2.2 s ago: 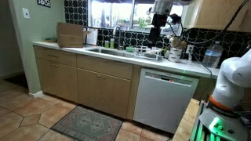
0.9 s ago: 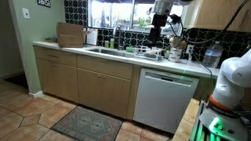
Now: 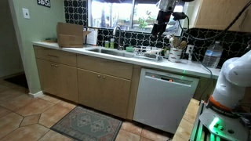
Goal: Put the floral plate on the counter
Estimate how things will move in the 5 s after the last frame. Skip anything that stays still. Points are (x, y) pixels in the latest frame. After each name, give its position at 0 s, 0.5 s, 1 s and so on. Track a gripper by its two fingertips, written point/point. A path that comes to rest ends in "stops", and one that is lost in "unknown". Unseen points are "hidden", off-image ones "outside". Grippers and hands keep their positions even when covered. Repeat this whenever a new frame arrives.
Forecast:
gripper: (159, 39)/(153, 41) (164, 32)/(157, 34) (171, 28)/(162, 28) (176, 32)/(167, 29) (175, 32)/(166, 28) (179, 34)/(171, 30) (178, 39)/(171, 34) (172, 43)/(166, 38) (168, 48)/(163, 43) (166, 51)/(161, 47) (164, 51)/(161, 49)

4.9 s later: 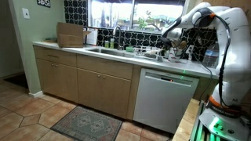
gripper: (164, 52)/(161, 49) (164, 50)/(162, 49) (163, 48)/(162, 47) (163, 45)/(162, 44) (164, 42)/(163, 41) (165, 44)/(164, 43) (167, 47)/(163, 44) (168, 50)/(162, 46) (167, 50)/(161, 46) (165, 49)/(162, 47) (164, 47)/(163, 46)

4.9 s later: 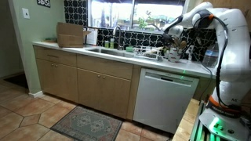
floral plate: (153, 51) (153, 50) (152, 49) (152, 48) (153, 46) (154, 44) (156, 41) (160, 35) (166, 31) (174, 32) (177, 39)
gripper: (164, 47)/(163, 47) (161, 46)/(159, 43) (157, 46)/(155, 43) (158, 45)/(157, 45) (158, 43)/(157, 43) (160, 41)/(160, 40) (161, 37)/(161, 37) (165, 31)/(165, 31) (174, 27)/(173, 27) (184, 29)/(183, 28) (188, 36)/(187, 36)

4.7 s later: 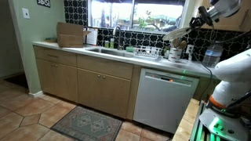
floral plate: (177, 34) (177, 41) (176, 48) (176, 51) (176, 51) (179, 54) (179, 55) (180, 57) (181, 57) (180, 57) (178, 58)
gripper: (186, 31)/(186, 30) (187, 39)/(186, 38) (185, 46)/(184, 45) (185, 47)/(184, 47) (185, 48)/(184, 47) (186, 51)/(186, 50) (187, 53)/(186, 52) (186, 54)/(186, 54) (189, 56)/(188, 56) (187, 55)/(187, 55) (185, 57)/(184, 56)

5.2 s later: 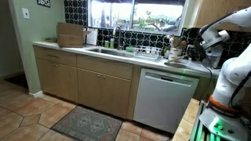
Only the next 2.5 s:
floral plate: (176, 59) (175, 60) (172, 63) stops
gripper: (184, 57)/(184, 57) (184, 58)/(183, 57) (186, 61)/(183, 55) (186, 62)/(182, 55) (186, 59)/(179, 54) (189, 54)/(179, 52)

